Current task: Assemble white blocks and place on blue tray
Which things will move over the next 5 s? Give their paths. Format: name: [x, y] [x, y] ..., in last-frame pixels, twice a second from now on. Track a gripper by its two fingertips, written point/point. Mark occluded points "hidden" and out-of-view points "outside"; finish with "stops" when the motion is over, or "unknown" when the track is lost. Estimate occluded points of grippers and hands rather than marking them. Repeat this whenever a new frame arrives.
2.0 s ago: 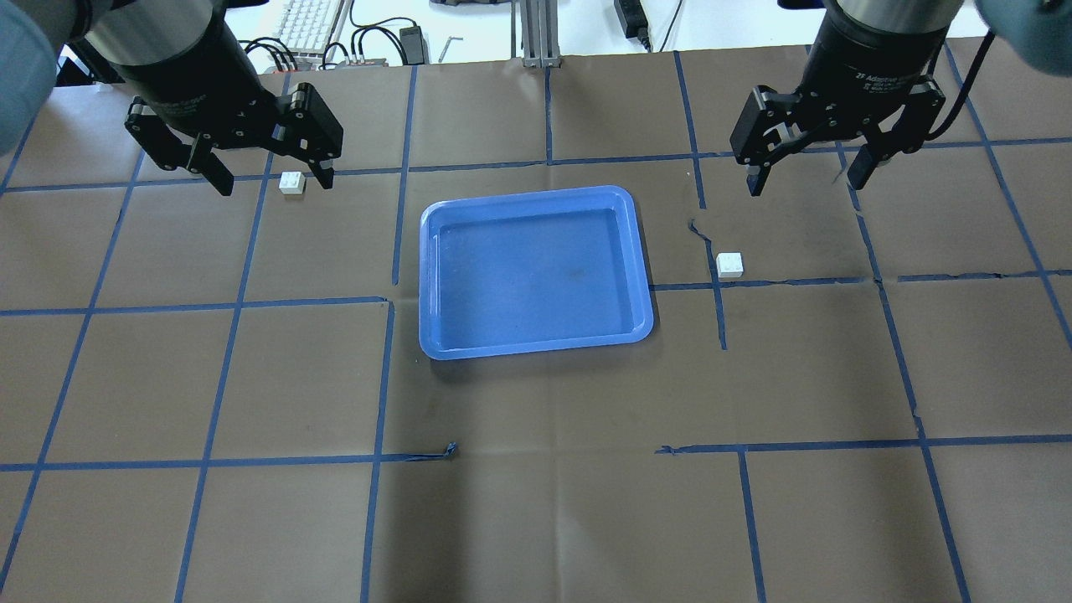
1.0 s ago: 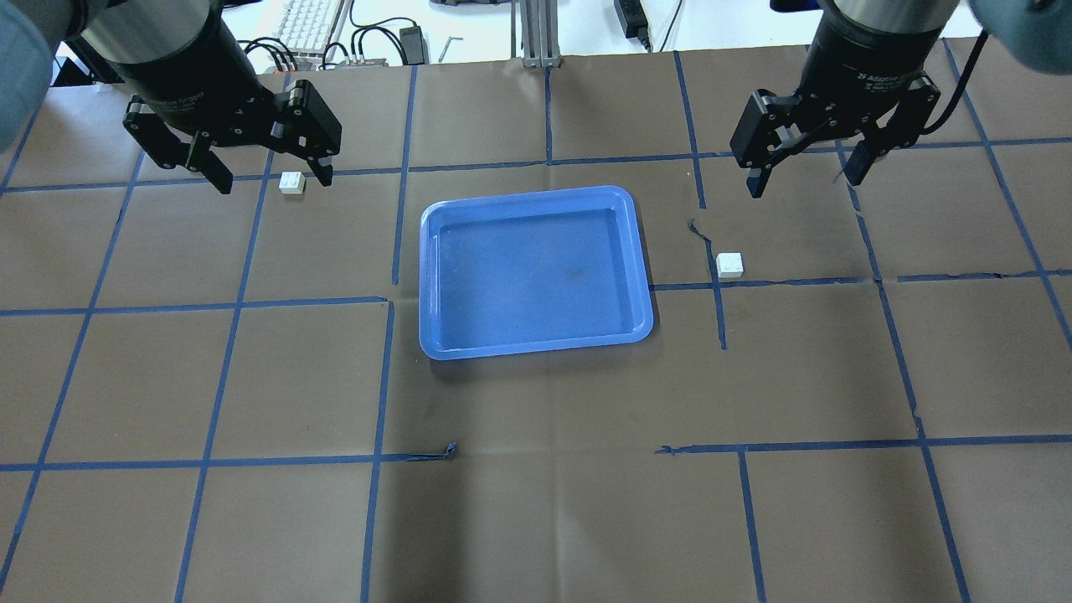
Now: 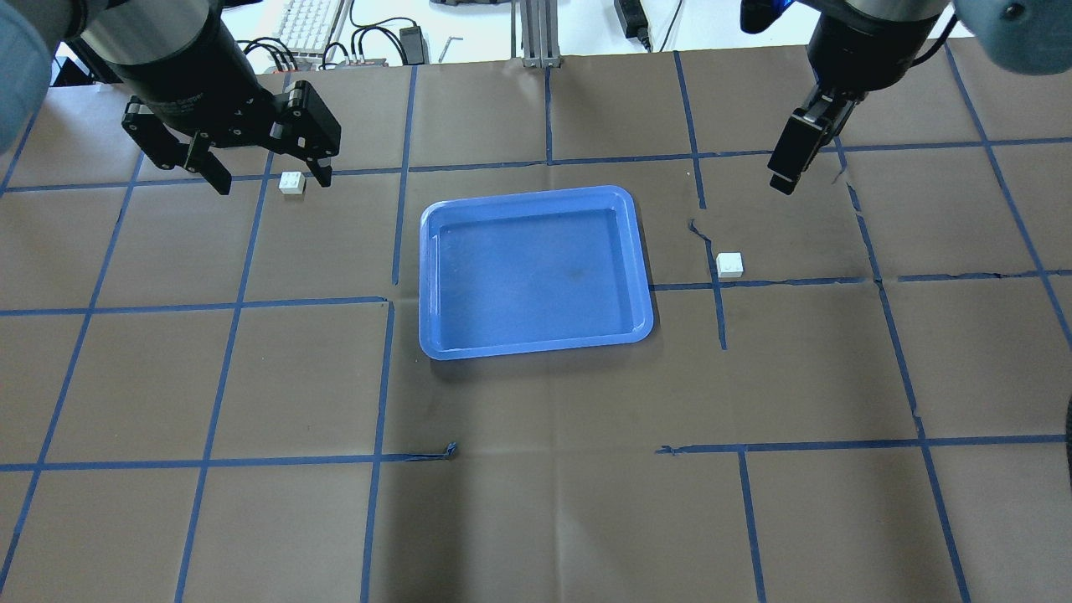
white block: [291, 183] [291, 183] [291, 183] [291, 183] [291, 183] [291, 183] [291, 183] [291, 183] [288, 175] [337, 183] [412, 199]
robot's left gripper: [233, 187]/[323, 179] [229, 192]/[319, 185] [208, 202]/[286, 198] [215, 198]/[279, 194] [239, 171]/[294, 169] [257, 166]/[307, 164] [266, 170]/[315, 170] [277, 178]/[316, 178] [285, 174]/[303, 175] [320, 163]/[338, 169] [418, 191]/[427, 207]
robot's right gripper: [782, 184]/[819, 128] [810, 171]/[802, 107] [829, 181]/[808, 124] [791, 215]/[779, 161] [758, 251]/[751, 197] [744, 282]/[735, 229] [742, 291]/[733, 239] [742, 294]/[732, 243] [741, 293]/[732, 245] [735, 289]/[729, 253] [733, 277]/[730, 257]

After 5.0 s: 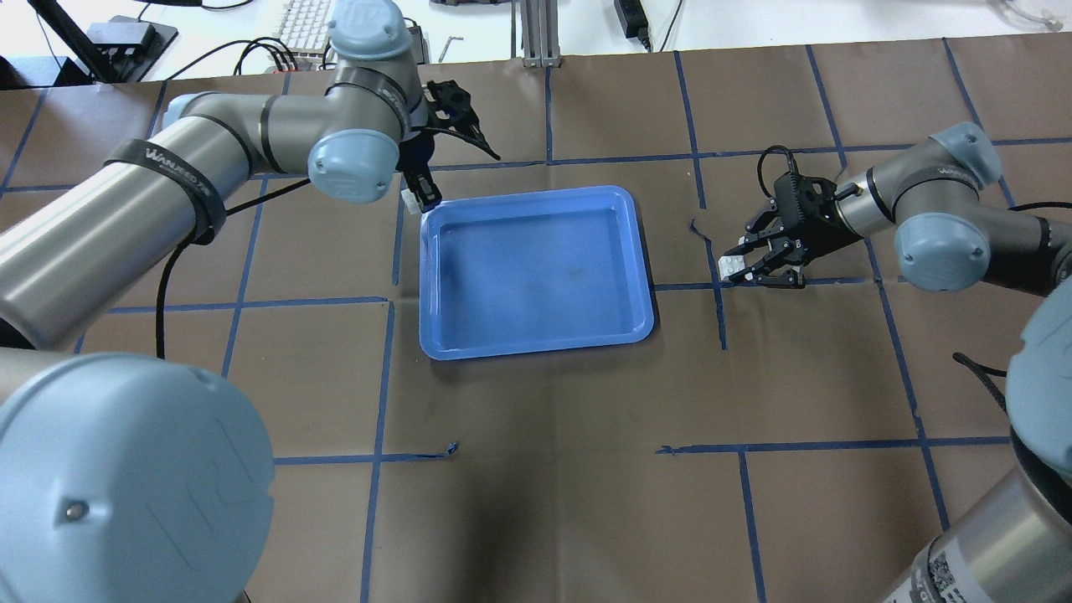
white block: [412, 199] hidden hidden hidden hidden hidden [516, 286] stops
white block: [730, 266] [745, 234] [754, 213] [750, 213] [731, 213] [676, 214] [608, 216] [573, 245] [547, 270] [540, 281] [538, 285]
robot's left gripper: [418, 191]/[427, 207] [505, 236]/[507, 256] [521, 266]/[522, 286] [522, 276]/[523, 297] [525, 265]/[526, 300] [492, 232]/[495, 283] [383, 218]/[396, 277] [311, 207]/[367, 250] [277, 215]/[366, 220] [258, 205]/[350, 194] [259, 204]/[350, 191]
robot's right gripper: [733, 277]/[730, 257] [747, 242]/[745, 222] [758, 223]/[756, 202] [758, 225]/[755, 204] [730, 226]/[727, 206] [700, 219]/[697, 199] [608, 228]/[608, 208] [550, 255]/[551, 235] [547, 282]/[548, 263] [539, 292]/[539, 272] [536, 295]/[537, 275]

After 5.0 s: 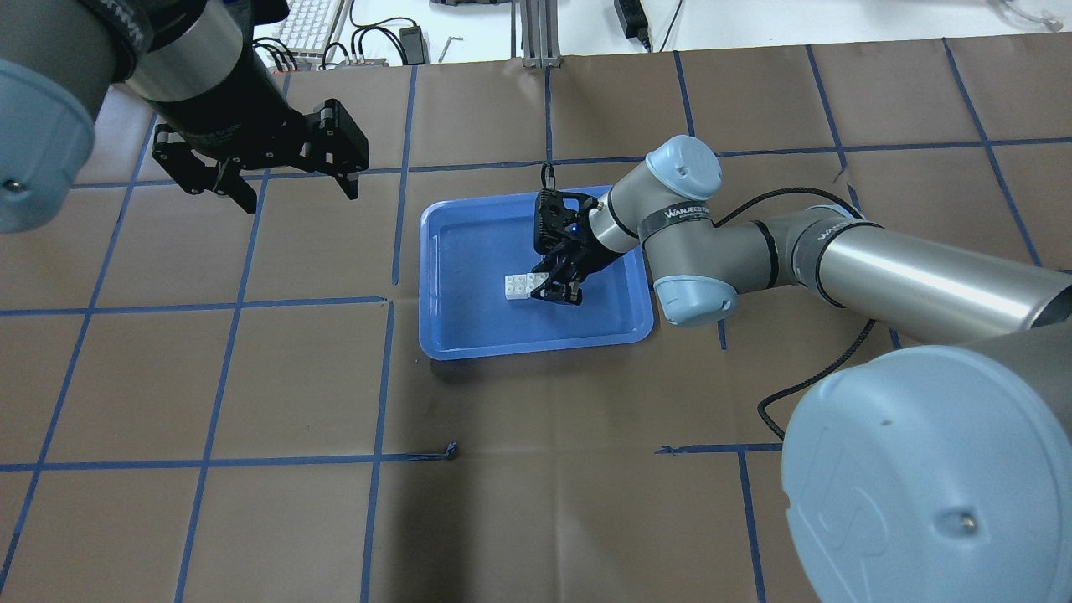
robot's left gripper: [259, 204]/[350, 191] [257, 190]/[348, 184] [230, 185]/[321, 175] [219, 194]/[311, 183] stops
robot's right gripper: [536, 295]/[537, 275] [532, 298]/[533, 279] [531, 297]/[531, 278] [530, 297]/[531, 277] [530, 298]/[531, 277] [529, 298]/[531, 273] [532, 283]/[536, 244] [573, 238]/[584, 187] [651, 212]/[681, 166] [709, 217]/[772, 189] [734, 201]/[819, 191]

